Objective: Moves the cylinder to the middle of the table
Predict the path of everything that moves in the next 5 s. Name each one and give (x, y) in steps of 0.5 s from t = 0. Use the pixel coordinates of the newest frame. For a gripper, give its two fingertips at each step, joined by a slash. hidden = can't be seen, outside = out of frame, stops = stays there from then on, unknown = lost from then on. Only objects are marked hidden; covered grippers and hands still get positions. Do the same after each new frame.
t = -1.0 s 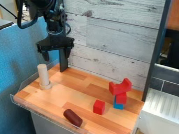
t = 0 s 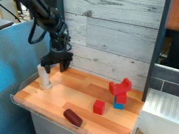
pale wooden cylinder: (44, 76) (42, 75) (41, 74) (40, 74) (42, 72) (45, 64) (51, 68) (60, 66) (65, 68) (68, 69) (71, 79)
black robot gripper: (48, 73)/(65, 69) (43, 72)/(58, 68) (39, 71)/(53, 66) (38, 70)/(50, 66) (39, 70)/(47, 66) (39, 60)/(49, 57) (42, 66)/(55, 64) (54, 65)/(66, 63) (58, 64)/(71, 64) (62, 62)/(73, 63) (63, 72)/(76, 73)

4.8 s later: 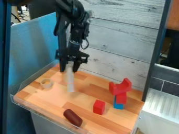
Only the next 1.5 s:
pale wooden cylinder: (70, 78) (73, 81) (75, 84) (78, 87)
black robot gripper: (63, 71)/(74, 72) (63, 74)/(77, 75) (64, 77)/(80, 77) (65, 80)/(83, 80)

